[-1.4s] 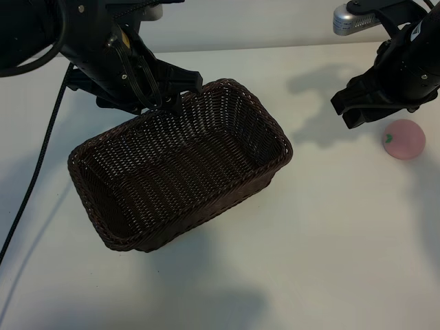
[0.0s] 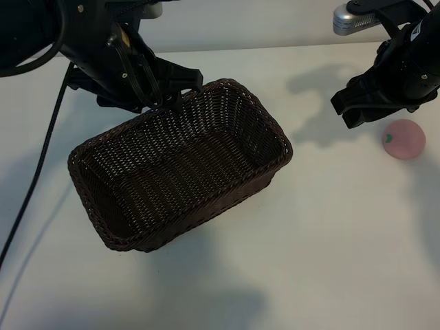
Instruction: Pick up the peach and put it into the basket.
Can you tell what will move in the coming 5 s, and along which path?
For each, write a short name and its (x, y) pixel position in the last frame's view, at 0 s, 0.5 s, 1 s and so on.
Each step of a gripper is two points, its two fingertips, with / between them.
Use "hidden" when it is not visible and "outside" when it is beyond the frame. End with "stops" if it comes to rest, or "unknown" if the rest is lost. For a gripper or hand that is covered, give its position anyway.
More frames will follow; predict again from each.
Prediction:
dark brown wicker basket: (181, 166) (181, 166) (181, 166) (181, 166) (181, 166) (181, 165) (182, 165) (182, 165) (191, 158) (193, 147) (207, 134)
left gripper: (179, 114)/(138, 112) (150, 140)/(108, 143) (121, 165)/(79, 173) (101, 189)/(58, 201) (113, 204)/(71, 217) (117, 205)/(79, 217) (121, 206)/(87, 217) (124, 207)/(95, 218) (118, 203)/(106, 209) (118, 185)/(105, 191) (122, 166)/(108, 171)

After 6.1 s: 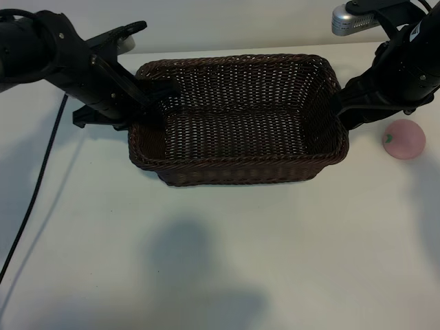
dark brown wicker basket: (239, 120) (239, 122) (239, 132) (244, 131) (248, 131) (252, 130) stops
left gripper: (149, 128)/(135, 129) (152, 126)/(138, 128) (156, 133)/(142, 135) (165, 135)/(147, 138) (176, 135)/(150, 141) (186, 135)/(152, 143) (173, 107)/(133, 112) (137, 65)/(93, 66) (110, 37)/(65, 37) outside outside

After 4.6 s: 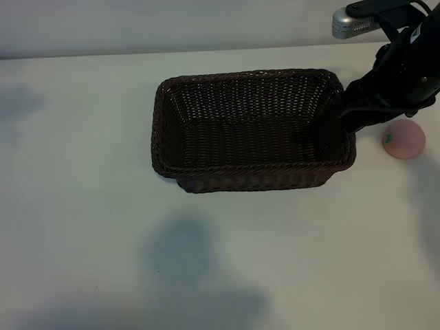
pink peach: (404, 140) (404, 140) (404, 140) (404, 140) (404, 140) (405, 139) (407, 138) (410, 137) (415, 136) (431, 100) (437, 63)
right gripper: (345, 130)/(350, 133) (345, 130)/(350, 133) (345, 130)/(350, 133) (345, 128)/(350, 131) (358, 117)/(376, 115) (372, 116)/(401, 110) (379, 126)/(411, 121) (387, 135)/(421, 132) (399, 128)/(416, 133) outside (424, 41)/(436, 52)

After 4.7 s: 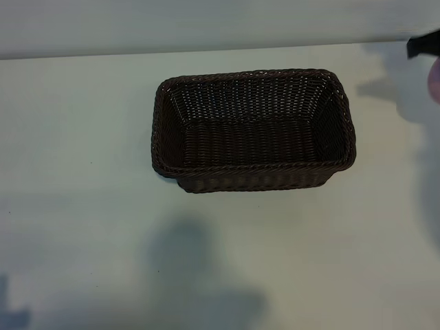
pink peach: (439, 80) (433, 56) (353, 78) (284, 101) (266, 124) (261, 132) (256, 140) (251, 147) stops
right gripper: outside (421, 41)/(433, 52) (339, 64)/(351, 74) (269, 88)/(281, 96) (253, 109)/(265, 115) (250, 108)/(270, 110) (247, 108)/(275, 104) (248, 94)/(283, 83) (336, 47)/(371, 37) outside outside

